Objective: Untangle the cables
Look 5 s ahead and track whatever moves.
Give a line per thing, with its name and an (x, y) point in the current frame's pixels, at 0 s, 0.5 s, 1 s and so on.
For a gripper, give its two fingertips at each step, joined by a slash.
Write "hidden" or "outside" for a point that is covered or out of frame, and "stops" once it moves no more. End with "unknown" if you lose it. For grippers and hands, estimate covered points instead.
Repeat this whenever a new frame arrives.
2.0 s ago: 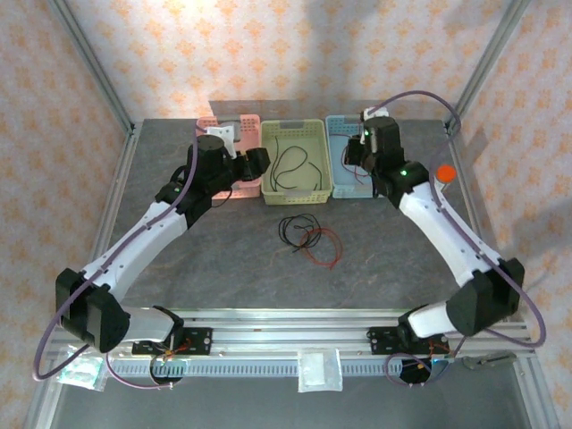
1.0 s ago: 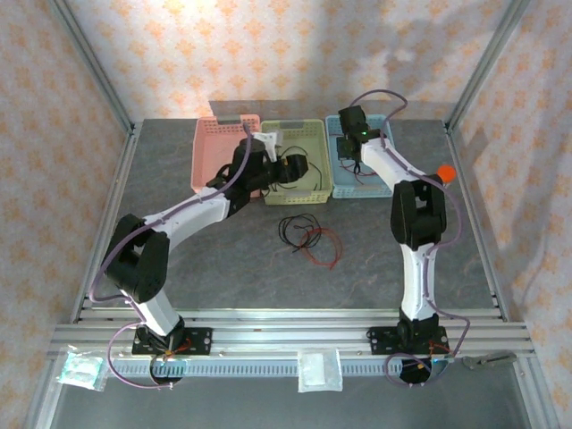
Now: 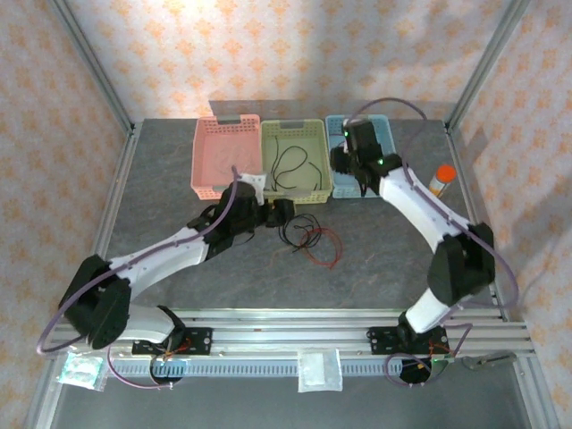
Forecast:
red cable: (322, 248) (322, 248) (322, 248) (322, 248) (321, 247) (310, 244) (294, 240) (292, 239) (289, 236) (287, 239) (288, 241)
black cable: (300, 232) (300, 232) (300, 232) (300, 232) (299, 232) (295, 231) (292, 233) (292, 233) (290, 230) (293, 216) (296, 193)
black cable: (299, 231) (299, 231) (299, 231) (299, 231) (298, 231) (295, 233) (291, 238) (291, 240) (290, 240) stops
robot's left gripper: (278, 204)/(294, 204) (264, 232)/(278, 229) (249, 226)/(257, 219) (248, 225)/(256, 219) (246, 222)/(256, 217) (257, 225)/(270, 221) (269, 228)/(285, 225) (276, 223)/(295, 220) (267, 233)/(287, 229) (263, 239)/(282, 235) (263, 239)/(282, 234)
robot's right gripper: (338, 156)/(350, 155) (303, 219)/(323, 205) (289, 233)/(304, 212) (294, 235)/(305, 217) (299, 226)/(301, 223) (296, 215)/(296, 215) (296, 203)/(296, 203) (290, 203)/(290, 203) (294, 197)/(294, 197) (306, 192)/(306, 192) (313, 175)/(313, 175)

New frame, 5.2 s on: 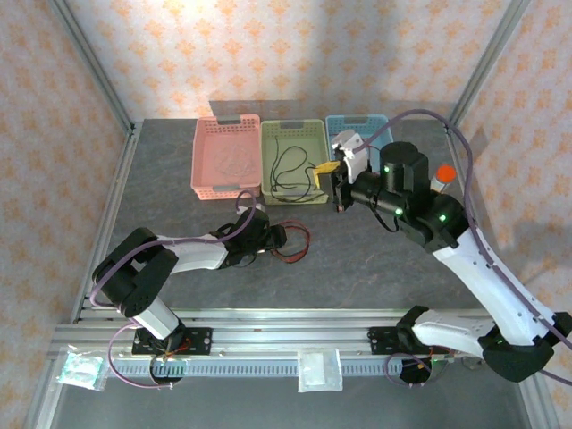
black cable: (296, 184) (301, 176) (301, 162) (292, 148) (289, 157) stops
robot's left gripper: (263, 239)/(282, 235) (258, 234)/(279, 230) (244, 192)/(266, 187) (246, 179)/(268, 174) (248, 190)/(269, 185) (248, 222)/(268, 218) (222, 229)/(239, 219) (219, 227)/(234, 216) stops
robot's right gripper: (316, 171)/(316, 171) (325, 163)/(325, 163) (321, 142)/(321, 142) (300, 116)/(300, 116) (287, 131)/(304, 131) (290, 173)/(306, 173) (279, 219)/(290, 221) (273, 225)/(282, 226) (273, 231)/(280, 231) stops

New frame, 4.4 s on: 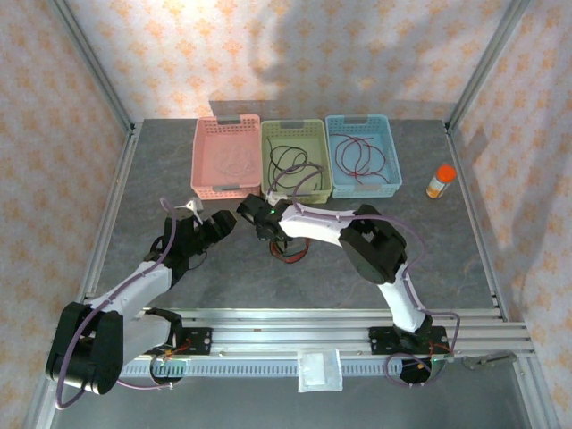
red cable: (290, 241) (290, 241) (290, 241) (290, 237) (293, 226) (305, 206) (318, 185) (333, 172) (348, 161) (356, 158) (356, 158)
robot's left gripper: (219, 227)/(233, 217) (219, 228)/(233, 217) (219, 228)/(233, 217) (219, 228)/(233, 218) (231, 232)/(246, 224) (259, 231)/(276, 228) (256, 226)/(275, 222) (253, 191)/(275, 190) (282, 166)/(304, 166) (283, 187)/(305, 188) (290, 220)/(308, 226)
robot's right gripper: (273, 230)/(278, 230) (272, 228)/(275, 229) (272, 229)/(278, 230) (278, 229)/(278, 229) (275, 206)/(275, 206) (282, 180)/(282, 180) (318, 148)/(318, 148) (372, 130)/(372, 130) (368, 107)/(368, 107) (350, 131)/(360, 133) (344, 150)/(354, 152)

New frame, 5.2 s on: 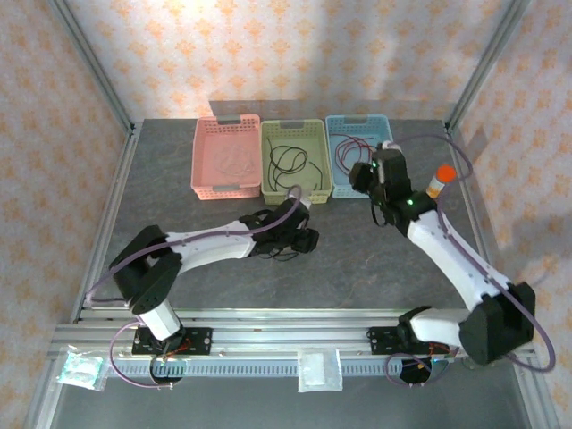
black cable: (283, 242) (283, 242) (283, 242) (283, 240) (284, 222) (285, 181) (289, 157) (294, 155) (299, 160) stops
robot's left gripper: (295, 232)/(313, 237) (298, 240)/(312, 244) (299, 243)/(309, 246) (301, 242)/(301, 242) (305, 208)/(305, 208) (299, 170)/(299, 170) (299, 129)/(299, 129) (292, 137)/(310, 136) (232, 138)/(265, 134) (167, 209)/(200, 201) (153, 214)/(185, 206)
robot's right gripper: (357, 169)/(364, 172) (375, 192)/(381, 196) (375, 192)/(381, 196) (374, 192)/(380, 196) (360, 199)/(371, 204) (346, 192)/(360, 199) (334, 162)/(352, 170) (333, 158)/(354, 167) (364, 162)/(392, 174) (392, 194)/(423, 206) (390, 202)/(420, 210)

